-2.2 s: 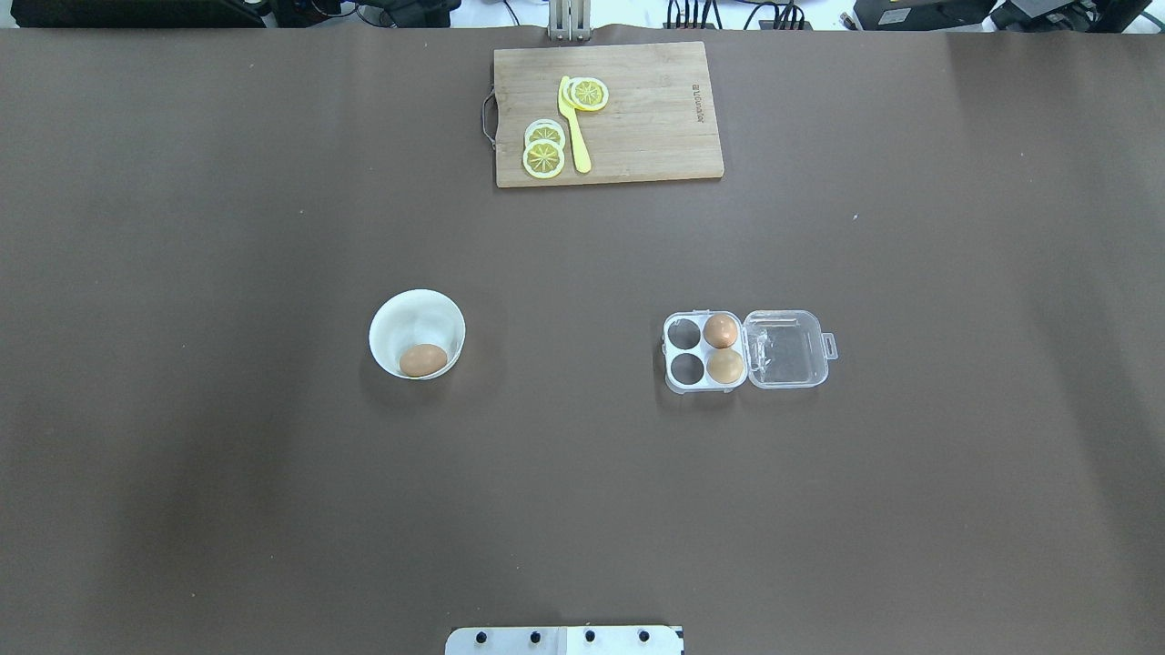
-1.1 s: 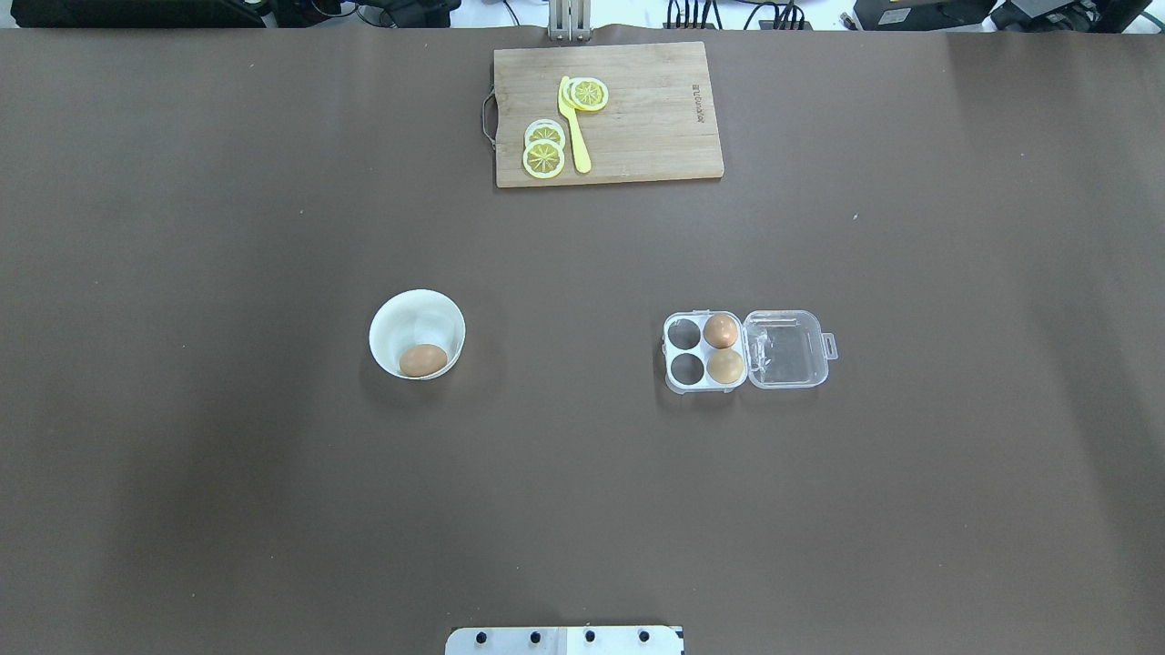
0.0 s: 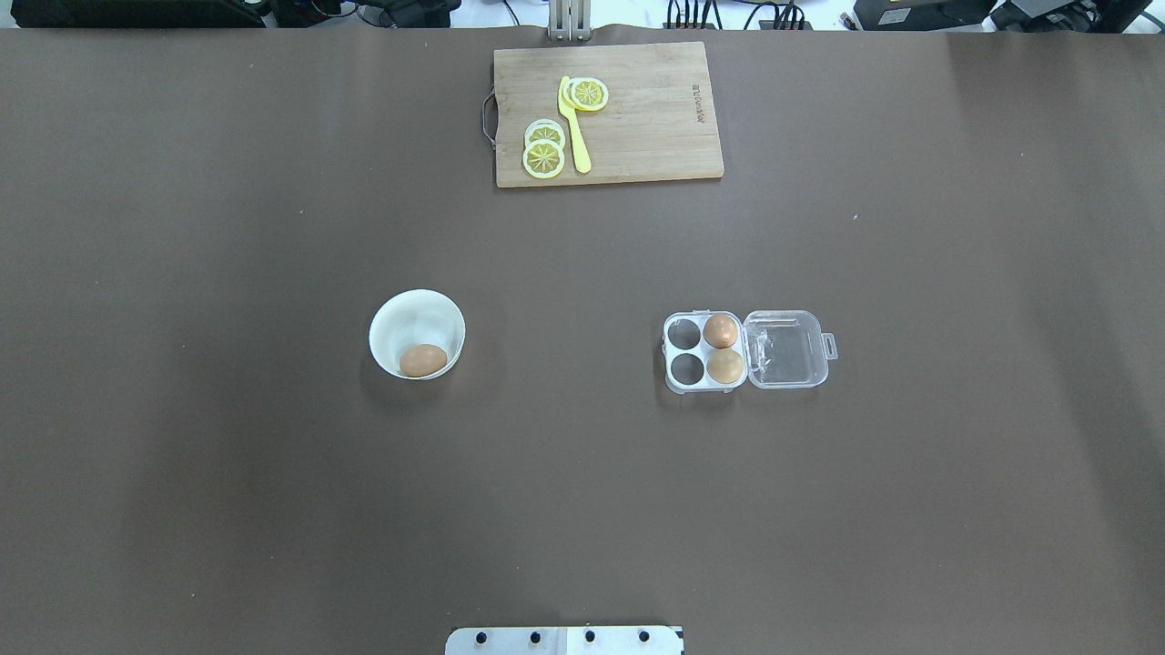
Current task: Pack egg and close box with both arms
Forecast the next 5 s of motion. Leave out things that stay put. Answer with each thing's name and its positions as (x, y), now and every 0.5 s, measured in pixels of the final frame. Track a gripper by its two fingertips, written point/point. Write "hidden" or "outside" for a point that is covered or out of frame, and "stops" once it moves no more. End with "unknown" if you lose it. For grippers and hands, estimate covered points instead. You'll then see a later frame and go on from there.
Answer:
robot's left gripper: outside (32, 55)/(83, 98) (220, 93)/(263, 138) (354, 204)/(389, 256) (386, 289)/(405, 344) (408, 335)/(423, 384) (418, 343)/(430, 389) (411, 324)/(424, 369) stops

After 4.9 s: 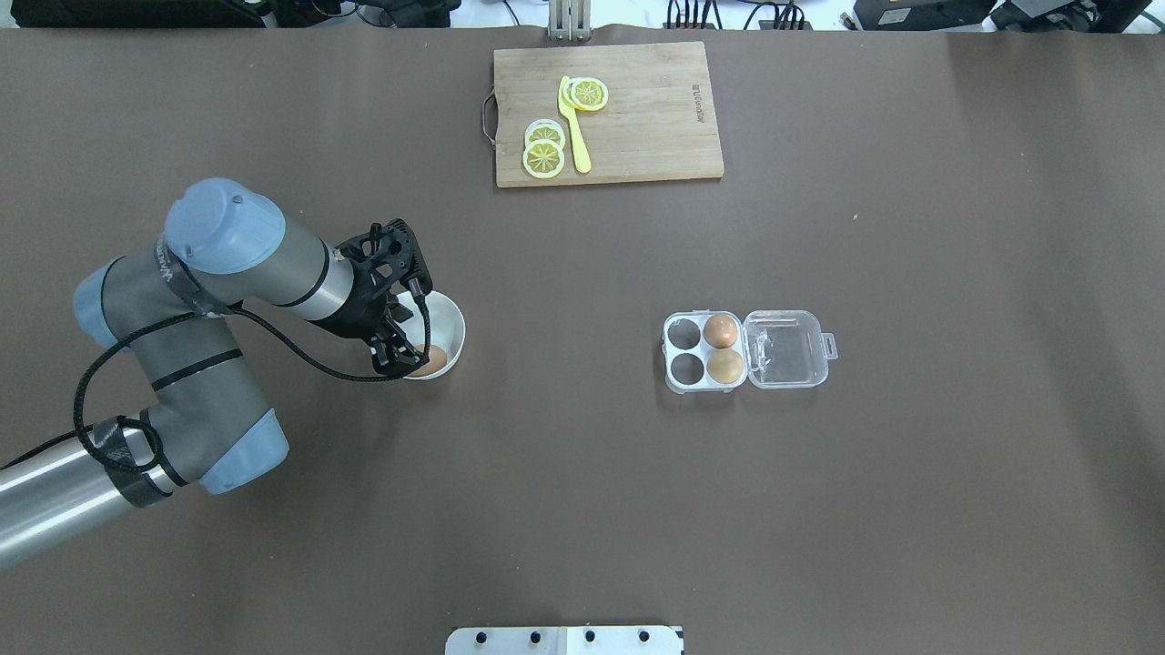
brown egg: (422, 360) (422, 360) (420, 360) (419, 358) (419, 355) (431, 349) (463, 337) (505, 326) (584, 341) (647, 368) (698, 361)
robot's left gripper: (412, 318)/(426, 360) (417, 327)/(432, 369) (419, 335)/(433, 375) (419, 338)/(432, 374) (420, 339)/(431, 372) (424, 338)/(434, 366) (448, 325)/(457, 354) (518, 308)/(527, 337) (584, 328)/(592, 358) (650, 353)/(660, 386) (703, 342)/(715, 376)

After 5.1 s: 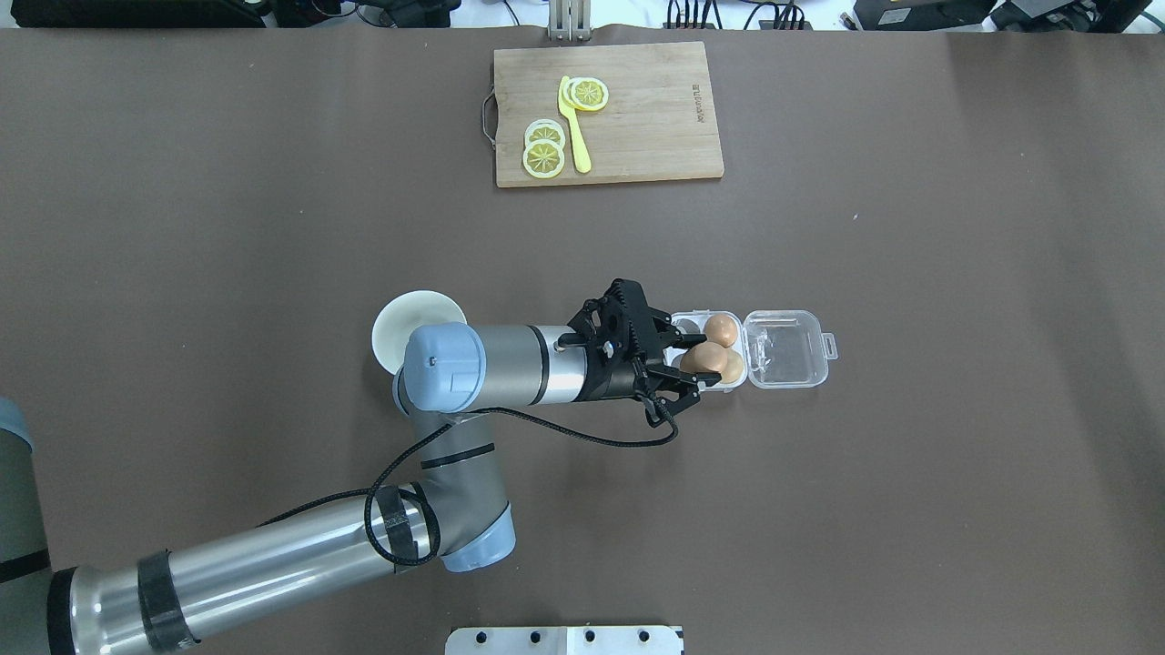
robot's left gripper: (707, 340)/(719, 374) (702, 330)/(716, 363) (696, 331)/(710, 363) (702, 327)/(716, 359) (699, 326)/(713, 357) (702, 339)/(715, 371) (705, 346)/(719, 378) (706, 342)/(720, 373) (698, 329)/(724, 386) (697, 320)/(725, 380) (678, 333)/(700, 351)

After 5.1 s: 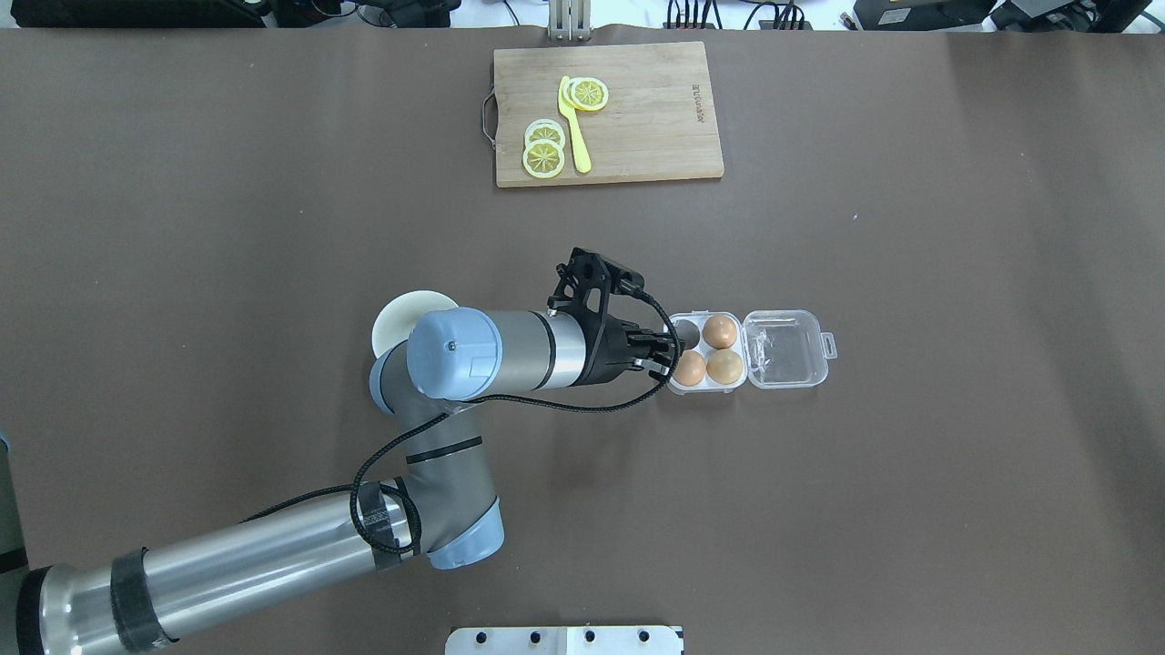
robot's left gripper: (675, 337)/(691, 348) (655, 371)/(655, 371) (659, 369)/(659, 369) (660, 347)/(660, 347) stops
robot's right gripper: outside outside outside (1163, 254)/outside (1083, 250)/(1140, 266) (993, 269)/(1045, 285) (872, 293)/(925, 305) (831, 311)/(878, 322) (807, 322)/(847, 334) (813, 335)/(840, 342) (817, 339)/(841, 346)

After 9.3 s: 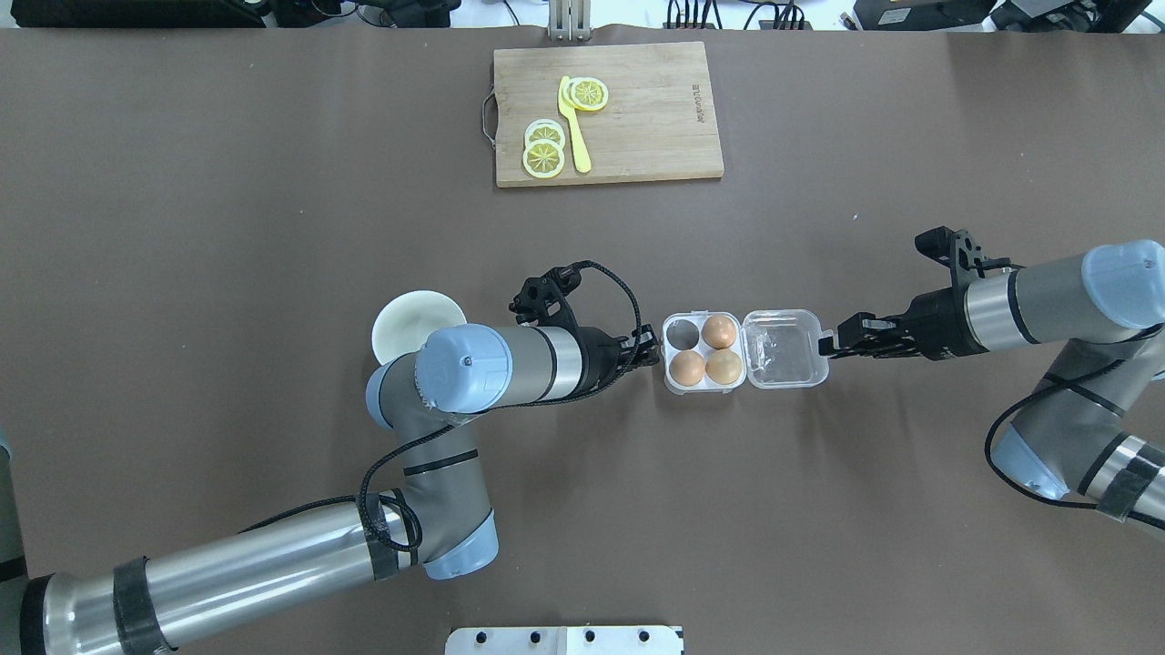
clear plastic egg box with hinged lid: (746, 351) (746, 350) (745, 349) (744, 347) (743, 346) (743, 346) (741, 344) (739, 343) (735, 342) (727, 340) (722, 340)
robot's right gripper: (821, 347)/(830, 350) (823, 344)/(829, 346) (824, 341)/(827, 342) (824, 339)/(827, 340) (821, 336)/(824, 337) (816, 329)/(819, 330) (812, 325)/(816, 326) (808, 321)/(812, 323) (796, 314)/(799, 316) (773, 301)/(777, 302) (759, 296)/(763, 298)

